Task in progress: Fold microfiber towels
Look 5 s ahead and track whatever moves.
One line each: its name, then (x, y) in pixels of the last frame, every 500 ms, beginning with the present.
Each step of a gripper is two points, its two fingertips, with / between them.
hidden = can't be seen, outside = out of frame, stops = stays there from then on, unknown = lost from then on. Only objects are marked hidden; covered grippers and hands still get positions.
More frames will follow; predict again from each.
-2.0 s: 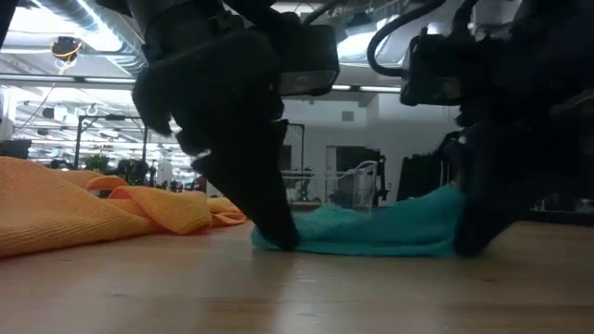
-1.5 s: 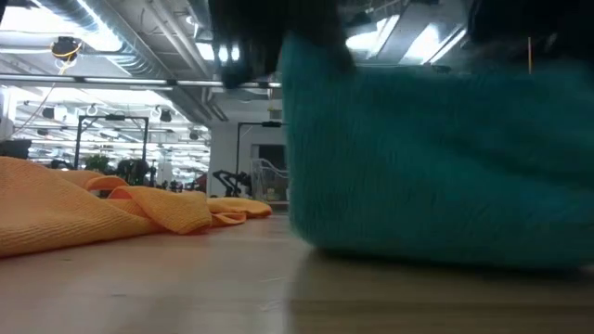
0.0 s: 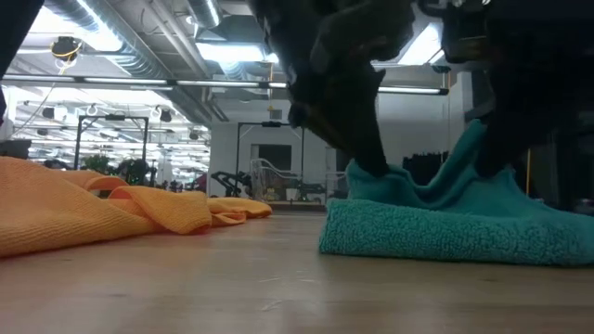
teal microfiber towel: (455, 217) (449, 222) (449, 227) (449, 229) (442, 227) (425, 221) (408, 215) (418, 212) stops
robot's left gripper: (377, 173)/(378, 173) (354, 167)/(361, 164) (318, 151)/(330, 146) (297, 117)/(315, 102) (202, 109)/(217, 102) (169, 108)/(179, 106) (151, 105)/(159, 107) (141, 95)/(146, 97) (152, 23)/(161, 12) (155, 18)/(165, 6) (159, 18)/(169, 6)
robot's right gripper: (483, 179)/(484, 179) (460, 180)/(467, 182) (439, 165)/(450, 169) (434, 145)/(441, 159) (401, 200)/(410, 206) (402, 253)/(408, 245) (391, 238)/(399, 234) (386, 193)/(395, 194) (334, 101)/(341, 117) (266, 102)/(275, 131) (172, 130)/(188, 141)

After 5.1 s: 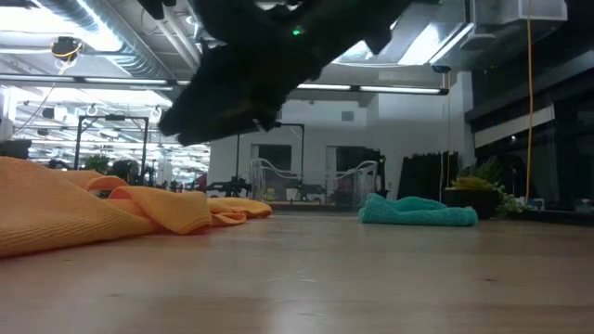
orange microfiber towel: (82, 210) (82, 210) (82, 210) (85, 211) (117, 208) (156, 204) (195, 200) (251, 206) (280, 205) stops
robot's left gripper: (159, 18)/(169, 6) (165, 17)/(175, 5) (164, 17)/(175, 5) (164, 17)/(175, 5) (164, 17)/(175, 5) (164, 17)/(173, 5) outside (233, 49)/(237, 35) (303, 163)/(304, 156) (321, 194)/(311, 190) (326, 227)/(312, 227)
robot's right gripper: (157, 138)/(174, 147) (157, 235)/(175, 226) (156, 221)/(172, 211) (176, 258)/(190, 248) (208, 273)/(216, 269) (267, 235)/(267, 236) (371, 106)/(371, 106) (482, 81)/(482, 81) (549, 57)/(549, 57) (506, 67)/(506, 67) (504, 66)/(504, 66)

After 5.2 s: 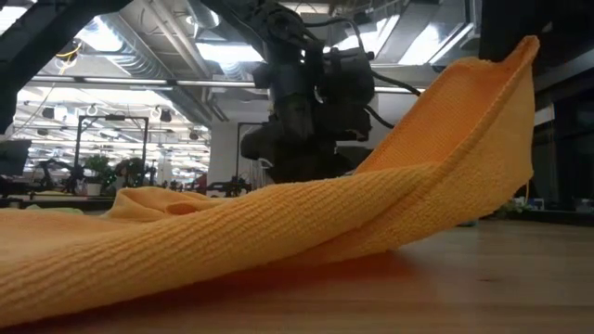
orange microfiber towel: (282, 209) (281, 209) (282, 213) (283, 217) (293, 202) (318, 158) (343, 114) (353, 93) (339, 104) (353, 119) (338, 129)
robot's left gripper: (326, 226)/(312, 226) (335, 202)/(321, 201) (328, 233)/(314, 233) (318, 236)/(317, 236) (305, 122)/(305, 122) outside outside outside outside outside outside
robot's right gripper: (504, 66)/(504, 66) (494, 67)/(494, 67) (490, 68)/(490, 68) (482, 70)/(482, 70) (513, 86)/(513, 86) outside outside outside outside (522, 6)/(522, 6) outside

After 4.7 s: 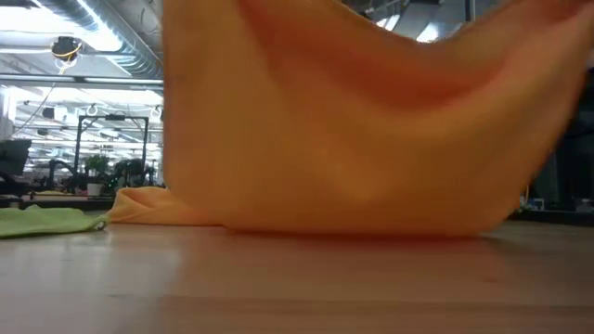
orange microfiber towel: (362, 125) (324, 136) (306, 175) (328, 223) (341, 218) (345, 222) (345, 233) (345, 241) (343, 242) (338, 243) (332, 248)
robot's left gripper: outside outside (212, 40)/(212, 40) (212, 165)/(212, 165) (228, 146)/(228, 146) (237, 160)/(237, 160) (221, 182)/(223, 186) (199, 158)/(205, 164) (164, 87)/(166, 86) (147, 62)/(154, 60) (141, 60)/(148, 57)
robot's right gripper: outside outside outside (534, 156)/(534, 156) (508, 163)/(508, 163) (490, 183)/(490, 183) (483, 191)/(486, 189) (499, 190)/(505, 189) (450, 104)/(458, 124) (337, 185)/(354, 192) (332, 277)/(344, 269)

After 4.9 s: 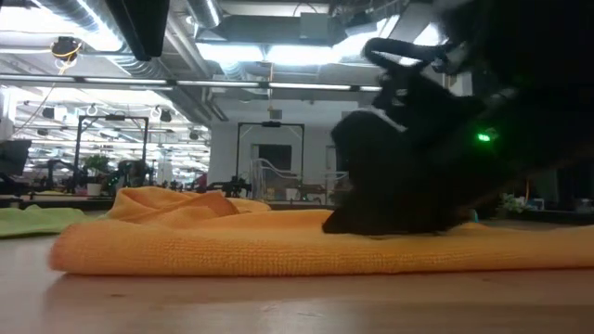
orange microfiber towel: (334, 244) (325, 264) (339, 274) (357, 271) (356, 272) (334, 279) (340, 281) (362, 277) (362, 277) (362, 277) (365, 268)
robot's left gripper: (140, 59)/(147, 56) (142, 60)/(149, 57) (144, 61)/(149, 58) (149, 61)/(156, 58) (161, 63)/(169, 61) (162, 63)/(170, 62) (160, 63)/(168, 61) (161, 62)/(168, 61) (159, 60)/(167, 57) (165, 60)/(173, 57) (166, 60)/(174, 57)
robot's right gripper: (338, 271)/(352, 267) (328, 303)/(313, 291) (356, 248)/(338, 254) (314, 83)/(321, 98) (335, 201)/(352, 207) (330, 278)/(341, 269) (267, 278)/(269, 272) (268, 134)/(275, 141) (289, 189)/(295, 193) (272, 215)/(281, 217) (288, 219)/(300, 221)

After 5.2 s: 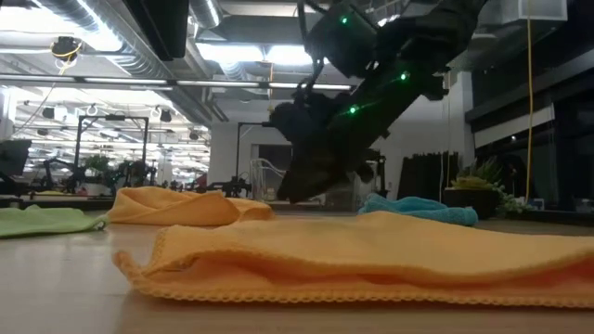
robot's left gripper: (167, 60)/(175, 57) (177, 46)/(178, 36) outside outside outside outside outside outside outside (224, 100)/(180, 55) (205, 244)/(127, 297)
robot's right gripper: (278, 198)/(289, 200) (334, 103)/(341, 118) outside/(434, 13) outside outside outside outside outside outside outside/(535, 197) outside/(512, 240)

